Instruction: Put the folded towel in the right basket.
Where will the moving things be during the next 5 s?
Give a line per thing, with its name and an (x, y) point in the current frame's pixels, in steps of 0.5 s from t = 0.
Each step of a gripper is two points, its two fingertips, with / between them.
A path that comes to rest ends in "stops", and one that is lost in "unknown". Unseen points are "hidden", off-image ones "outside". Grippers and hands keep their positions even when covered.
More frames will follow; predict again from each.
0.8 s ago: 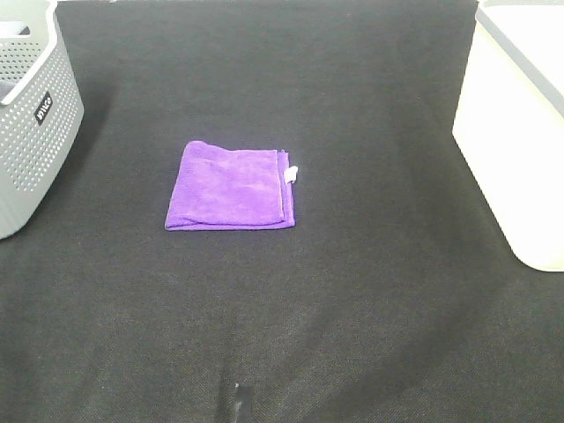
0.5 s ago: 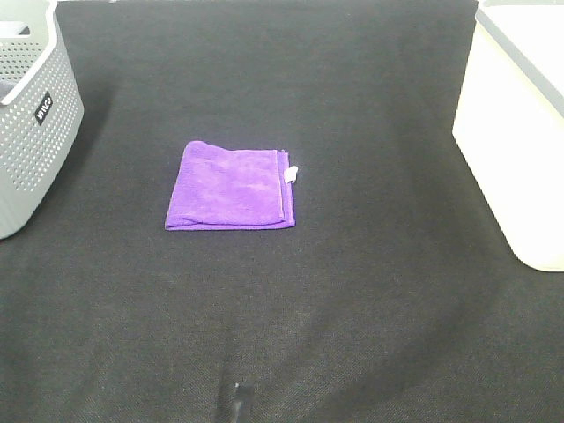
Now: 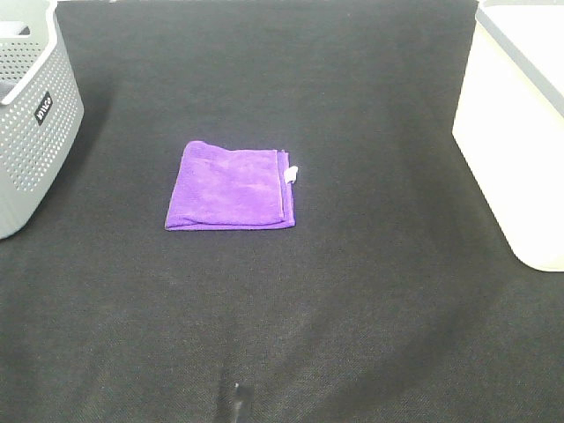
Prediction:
black robot gripper: outside outside outside outside outside outside outside outside (264, 146)/(318, 174) (262, 163)/(315, 190) (259, 165)/(311, 193)

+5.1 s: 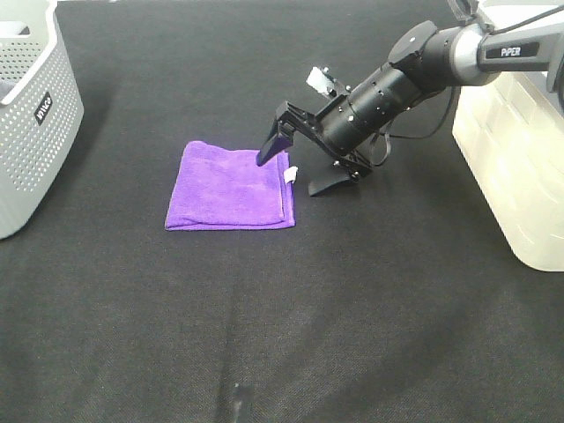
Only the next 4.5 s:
folded purple towel: (231, 188) (221, 188) (320, 128) (473, 37) (556, 9) hidden hidden hidden hidden hidden
black robot gripper: (258, 164)/(310, 193) (227, 181)/(252, 188) outside outside outside outside outside outside outside outside

